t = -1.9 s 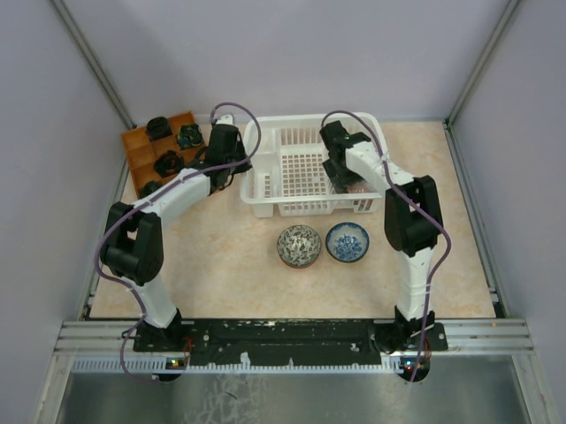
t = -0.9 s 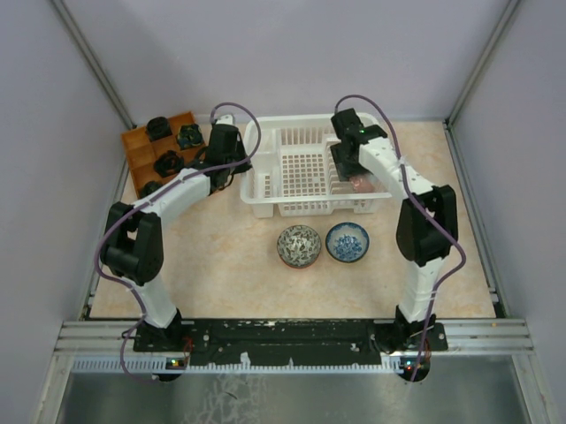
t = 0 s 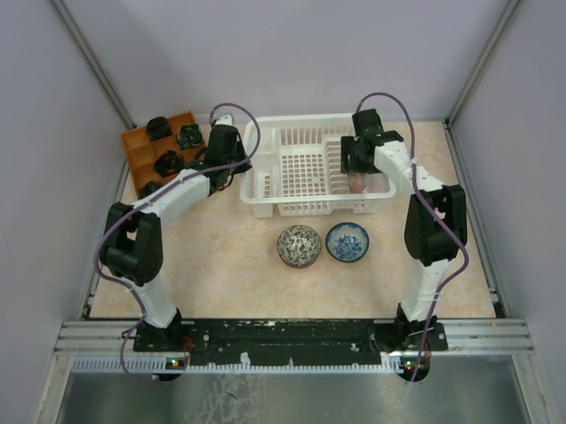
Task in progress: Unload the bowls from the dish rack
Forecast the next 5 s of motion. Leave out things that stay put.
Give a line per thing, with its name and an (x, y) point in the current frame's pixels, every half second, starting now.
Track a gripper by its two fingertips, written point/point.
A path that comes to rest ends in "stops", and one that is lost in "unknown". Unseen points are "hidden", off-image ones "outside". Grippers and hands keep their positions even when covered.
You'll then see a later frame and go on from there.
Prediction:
pink bowl with black-and-white leaf pattern inside: (356, 179) (364, 180) (364, 180) (361, 180) (360, 180) (360, 180) (359, 179) (352, 169) (341, 153) (347, 153) (353, 198)
robot's left gripper: (243, 162)/(247, 161) (243, 162)/(247, 161) (243, 162)/(247, 161) (243, 162)/(247, 161) (243, 162)/(247, 161) (243, 162)/(247, 161) (243, 162)/(248, 161) (243, 162)/(248, 161) (233, 168)/(255, 163) (222, 164)/(249, 157) (211, 162)/(239, 154)
robot's right gripper: (346, 172)/(367, 172) (353, 173)/(377, 172) (358, 171)/(382, 167) (357, 172)/(376, 165) (366, 174)/(373, 171) (374, 171)/(375, 171) (375, 169)/(375, 168) (371, 155)/(372, 155) (364, 144)/(364, 144) (373, 147)/(374, 147) (376, 197)/(377, 197)

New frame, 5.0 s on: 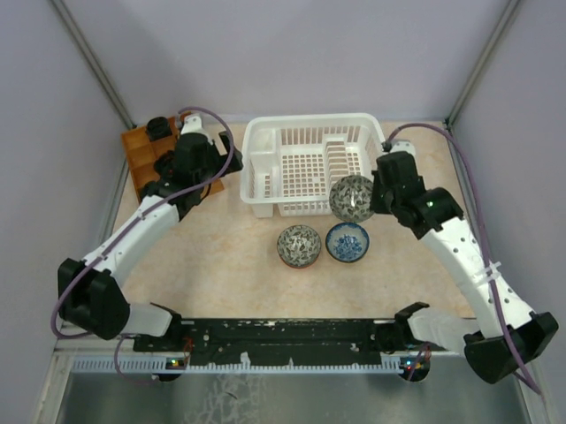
pink bowl with black-and-white leaf pattern inside: (353, 199) (348, 239) stops
robot's right gripper: (376, 198)/(377, 198) (371, 241)/(372, 241) (364, 238)/(364, 238) (364, 238)/(364, 239) (364, 238)/(365, 239) (364, 240)/(366, 241) (360, 237)/(367, 239) (363, 238)/(372, 239) (369, 239)/(370, 239) (370, 241)/(371, 241) (362, 234)/(393, 242)

